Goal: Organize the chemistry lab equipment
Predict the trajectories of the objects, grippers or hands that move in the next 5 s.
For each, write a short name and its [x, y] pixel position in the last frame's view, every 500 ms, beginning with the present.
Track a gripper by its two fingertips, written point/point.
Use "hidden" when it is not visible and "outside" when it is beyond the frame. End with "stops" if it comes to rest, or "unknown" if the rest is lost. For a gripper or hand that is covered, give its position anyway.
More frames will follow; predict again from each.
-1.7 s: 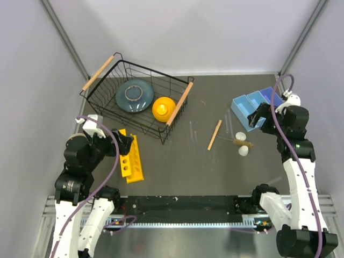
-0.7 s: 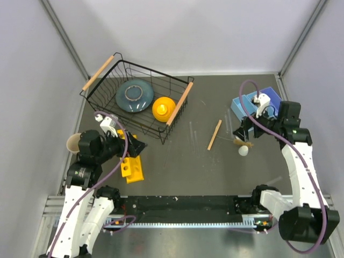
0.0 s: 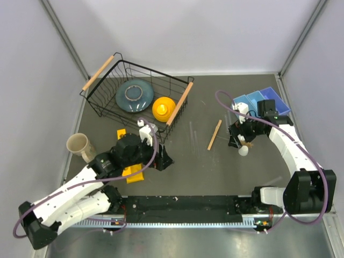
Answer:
long glass test tube: [273, 181] [273, 181] [273, 181] hidden hidden hidden [223, 175] [217, 171] [213, 170] [212, 171] [211, 168]
robot's left gripper: [159, 155]/[173, 161] [169, 159]/[184, 166] [167, 160]/[183, 167] [167, 158]/[183, 166] [168, 161]/[184, 169] [171, 161]/[186, 168] [179, 162]/[193, 167] [192, 164]/[202, 164] [203, 170]/[212, 169] [207, 175]/[213, 174] [210, 178]/[212, 178]
robot's right gripper: [229, 144]/[240, 135] [227, 144]/[239, 134] [264, 158]/[274, 143] [277, 184]/[278, 166] [273, 188]/[273, 174] [269, 179]/[269, 177] [249, 172]/[248, 170] [229, 168]/[228, 165] [226, 164]/[225, 162] [226, 165]/[225, 162] [227, 170]/[223, 160]

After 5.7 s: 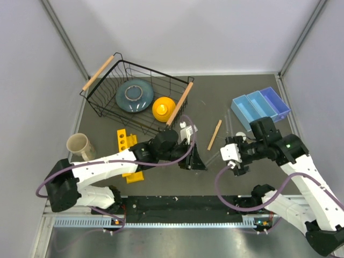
long glass test tube: [209, 162] [204, 151] [197, 141] [196, 135] [195, 127] [198, 122] [200, 122] [201, 121] [201, 142] [200, 147] [190, 149]
robot's left gripper: [205, 169]/[207, 169] [198, 160]/[200, 161] [192, 153]/[194, 153] [190, 149]/[192, 149] [190, 141]/[192, 141] [194, 137]/[196, 138] [197, 136]/[199, 137] [196, 137]/[202, 139] [170, 135]/[182, 139] [186, 137]/[197, 141] [196, 137]/[203, 140]
robot's right gripper: [228, 168]/[223, 149] [225, 167]/[223, 146] [220, 157]/[222, 137] [219, 150]/[224, 134] [215, 144]/[219, 133] [203, 131]/[205, 129] [197, 124]/[199, 124] [195, 123]/[196, 123] [197, 142]/[197, 141] [196, 154]/[196, 153] [196, 155]/[196, 153]

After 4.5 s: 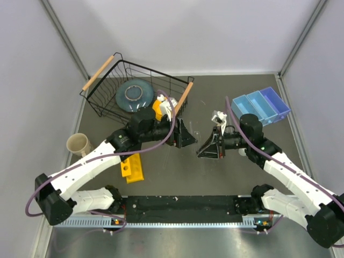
long glass test tube: [199, 148] [189, 150] [179, 151] [162, 152] [133, 136] [121, 122] [125, 124] [127, 129] [128, 135] stops
yellow test tube rack: [131, 156] [131, 156] [131, 156] [131, 156] [131, 156] [131, 156] [131, 156] [131, 157] [130, 162] stops
robot's left gripper: [187, 137]/[197, 141] [197, 137]/[203, 140] [198, 139]/[200, 140] [158, 138]/[161, 138] [125, 130]/[128, 130] [117, 115]/[120, 114] [121, 111]/[124, 111] [122, 115]/[126, 115] [124, 123]/[127, 123] [121, 126]/[130, 125] [109, 126]/[128, 122]
robot's right gripper: [196, 154]/[196, 153] [196, 155]/[196, 154] [196, 156]/[196, 153] [202, 160]/[203, 148] [212, 155]/[217, 141] [214, 153]/[221, 140] stops

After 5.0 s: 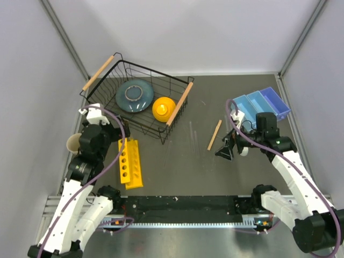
long glass test tube: [231, 124] [231, 124] [231, 124] [229, 124] [229, 123] [231, 114] [219, 119] [196, 149] [192, 155] stops
robot's left gripper: [107, 125]/[126, 121] [114, 134]/[132, 132] [116, 141]/[133, 139] [116, 143]/[133, 140] [117, 143]/[134, 141] [128, 141]/[142, 138] [148, 135]/[157, 132] [171, 140]/[181, 137] [179, 143]/[187, 141] stops
robot's right gripper: [215, 152]/[222, 140] [223, 140]/[235, 133] [226, 134]/[234, 130] [229, 136]/[235, 134] [233, 134]/[235, 133] [234, 128]/[235, 127] [223, 132]/[225, 130] [207, 161]/[207, 159] [204, 165]/[204, 163] stops

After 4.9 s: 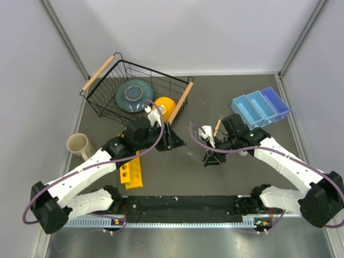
long glass test tube: [191, 154] [190, 155] [186, 158] [150, 151] [137, 140] [127, 131] [128, 135] [127, 134] [127, 136] [127, 138] [128, 140]
robot's left gripper: [180, 144]/[186, 143] [181, 145]/[184, 145] [174, 148]/[176, 148] [138, 143]/[141, 142] [122, 131]/[125, 131] [122, 129]/[125, 129] [123, 130]/[126, 130] [123, 128]/[126, 128] [123, 131]/[126, 132] [125, 135]/[128, 135] [122, 138]/[135, 139]
robot's right gripper: [203, 164]/[203, 162] [203, 164]/[203, 162] [203, 168]/[203, 157] [211, 161]/[213, 147] [212, 163]/[214, 149] stops

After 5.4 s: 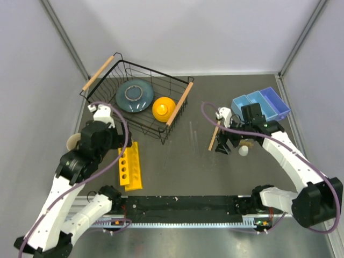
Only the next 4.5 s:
short glass test tube: hidden hidden [224, 124] [225, 123] [219, 123] [205, 134] [194, 147] [192, 153] stops
robot's left gripper: [109, 134]/[130, 133] [112, 140]/[131, 140] [112, 141]/[131, 140] [113, 140]/[132, 140] [131, 139]/[147, 139] [147, 144]/[158, 140] [148, 148]/[157, 144] stops
robot's right gripper: [215, 149]/[222, 136] [219, 130]/[228, 125] [224, 131]/[230, 128] [226, 130]/[228, 129] [224, 125]/[226, 124] [208, 144]/[209, 142] [200, 157]/[200, 155] [198, 161]/[198, 158] stops

